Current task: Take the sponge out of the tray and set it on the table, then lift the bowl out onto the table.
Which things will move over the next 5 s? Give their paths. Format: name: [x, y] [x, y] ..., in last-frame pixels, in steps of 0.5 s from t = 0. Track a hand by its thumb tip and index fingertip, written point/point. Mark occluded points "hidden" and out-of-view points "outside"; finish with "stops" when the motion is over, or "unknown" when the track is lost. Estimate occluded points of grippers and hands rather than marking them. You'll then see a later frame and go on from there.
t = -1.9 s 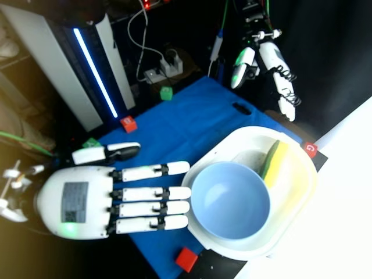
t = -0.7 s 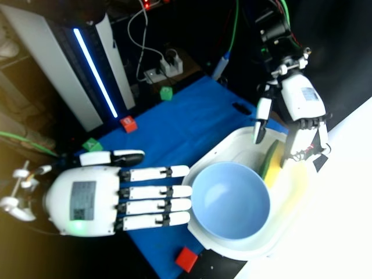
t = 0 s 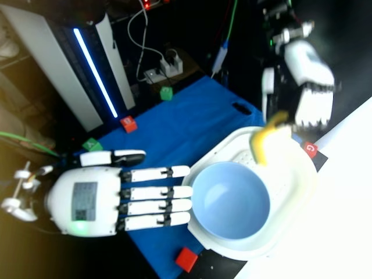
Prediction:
yellow and green sponge: [267, 138] [239, 128] [210, 119] [205, 116] stops
light blue bowl: [230, 201] [230, 201] [230, 201] [231, 202] [232, 204] [233, 206] [234, 206] [234, 207] [238, 209] [232, 213] [230, 221]
white plastic tray: [250, 193] [250, 193] [250, 193] [251, 195] [252, 198] [253, 201] [253, 202] [253, 202] [253, 202] [247, 205] [247, 205]
left robot hand: [145, 156]/[189, 170] [146, 155]/[189, 170] [146, 154]/[189, 169] [153, 155]/[199, 167] [163, 155]/[212, 164] [172, 156]/[224, 162] [193, 162]/[244, 174] [203, 172]/[247, 186] [210, 178]/[249, 188] [213, 176]/[233, 181] [214, 177]/[234, 183]
right robot hand: [266, 121]/[290, 126] [239, 112]/[256, 121] [212, 104]/[222, 115] [211, 100]/[233, 112] [217, 97]/[254, 109] [223, 95]/[276, 107] [220, 91]/[283, 108] [218, 89]/[282, 108] [219, 90]/[282, 109] stops

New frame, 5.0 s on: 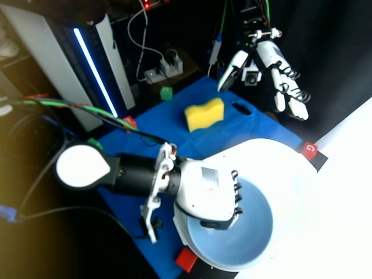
light blue bowl: [230, 221] [226, 214] [222, 207] [224, 201] [227, 196] [236, 196] [245, 196] [254, 196] [243, 207] [233, 218] [230, 220]
left robot hand: [214, 177]/[234, 183] [212, 169]/[235, 174] [210, 160]/[236, 166] [210, 155]/[239, 169] [210, 151]/[244, 176] [213, 156]/[242, 175] [216, 162]/[241, 174] [219, 168]/[239, 173] [216, 173]/[234, 178] [213, 179]/[229, 183] [209, 179]/[225, 183]
right robot hand: [219, 91]/[280, 111] [220, 91]/[279, 110] [220, 91]/[279, 110] [221, 92]/[278, 110] [222, 92]/[278, 110] [223, 93]/[278, 110] [224, 93]/[277, 110] [224, 94]/[277, 110] [224, 94]/[275, 111] stops

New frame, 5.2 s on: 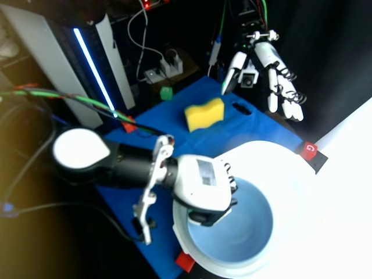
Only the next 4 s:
yellow and green sponge: [205, 115] [205, 115] [205, 115] [205, 115] [205, 115] [205, 115] [205, 115] [204, 113] [204, 105]
light blue bowl: [230, 220] [227, 219] [220, 211] [214, 203] [205, 178] [189, 149] [175, 138] [175, 141] [186, 130]
left robot hand: [207, 179]/[224, 183] [203, 176]/[223, 181] [199, 166]/[219, 172] [195, 157]/[215, 162] [185, 134]/[204, 138] [168, 114]/[186, 117] [155, 111]/[175, 112] [147, 105]/[176, 113] [120, 83]/[180, 95]
right robot hand: [223, 94]/[273, 112] [223, 93]/[274, 112] [223, 93]/[274, 112] [224, 92]/[274, 112] [225, 92]/[275, 112] [224, 90]/[275, 111] [223, 89]/[274, 110] [223, 87]/[275, 108] [224, 83]/[276, 102]

